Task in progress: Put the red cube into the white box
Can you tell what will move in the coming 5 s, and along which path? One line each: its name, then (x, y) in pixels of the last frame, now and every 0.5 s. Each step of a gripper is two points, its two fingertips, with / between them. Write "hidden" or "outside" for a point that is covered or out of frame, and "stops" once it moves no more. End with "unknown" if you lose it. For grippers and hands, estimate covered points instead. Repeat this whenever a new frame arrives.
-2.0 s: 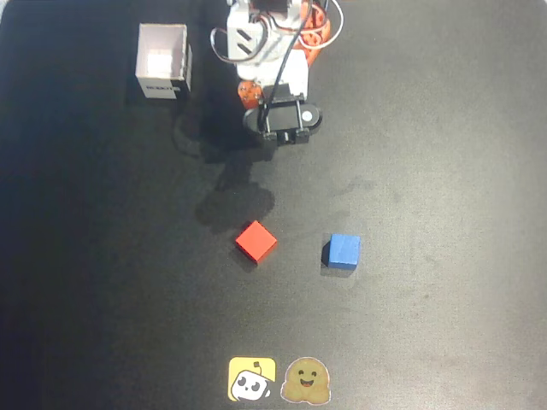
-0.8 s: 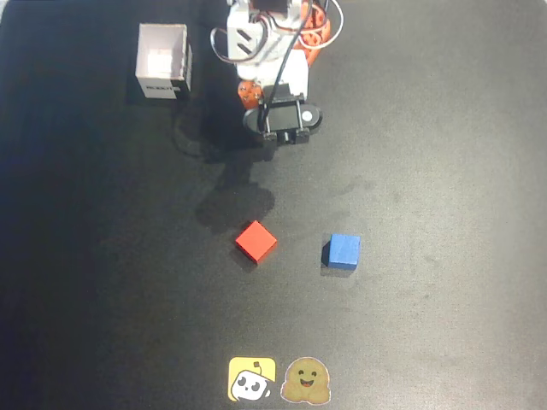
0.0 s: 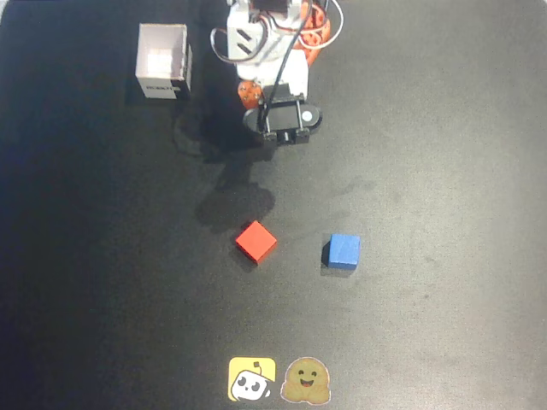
gripper: (273, 142)/(273, 142) (273, 142)/(273, 142) (273, 142)/(273, 142) (265, 151)/(265, 151) (255, 173)/(255, 173) (252, 219)/(252, 219) (262, 228)/(262, 228) (266, 226)/(262, 229) (269, 225)/(251, 243) (268, 241)/(250, 261) (272, 232)/(252, 254)

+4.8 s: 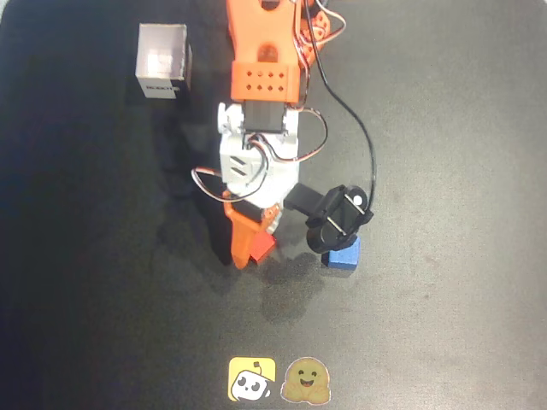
red cube: (256, 243) (256, 243) (256, 243) (256, 243) (256, 243) (256, 243) (256, 243) (256, 243) (255, 237) (243, 232) (195, 212)
gripper: (269, 238)/(250, 260) (272, 226)/(250, 247) (274, 213)/(253, 235) (271, 208)/(249, 229) (271, 207)/(248, 229) (270, 218)/(248, 240) (270, 226)/(248, 248) (270, 229)/(249, 252) (262, 233)/(250, 244) (256, 223)/(243, 234) (217, 217)/(200, 226)

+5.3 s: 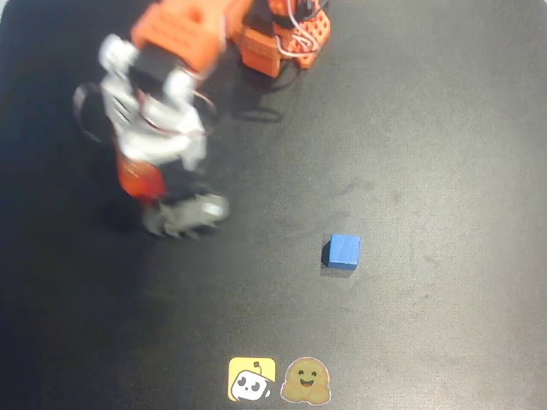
red cube: (146, 182) (109, 108) (129, 63) (136, 46) (142, 26) (147, 19) (153, 33) (151, 47) (157, 45) (160, 53) (158, 69)
gripper: (166, 188)/(147, 192) (135, 129)/(115, 126) (147, 80)/(128, 73) (150, 57)/(132, 47) (152, 35)/(138, 21) (159, 28)/(146, 14) (166, 42)/(153, 28) (161, 59)/(147, 46) (164, 57)/(150, 44) (163, 57)/(144, 39) (149, 59)/(149, 59)

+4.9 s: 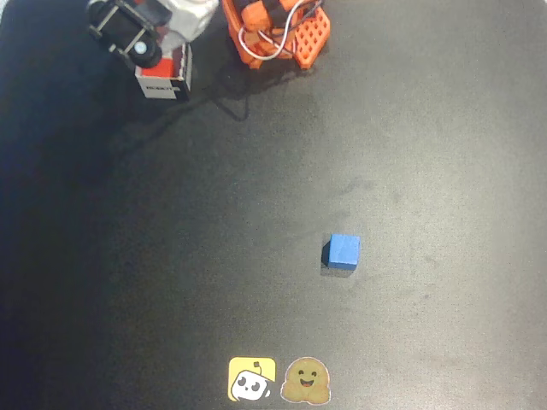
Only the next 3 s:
gripper: (154, 53)/(153, 53) (176, 126)/(176, 126) (286, 163)/(286, 163) (286, 131)/(286, 131) (282, 140)/(281, 140) (275, 141)/(275, 141) (275, 143)/(275, 143)

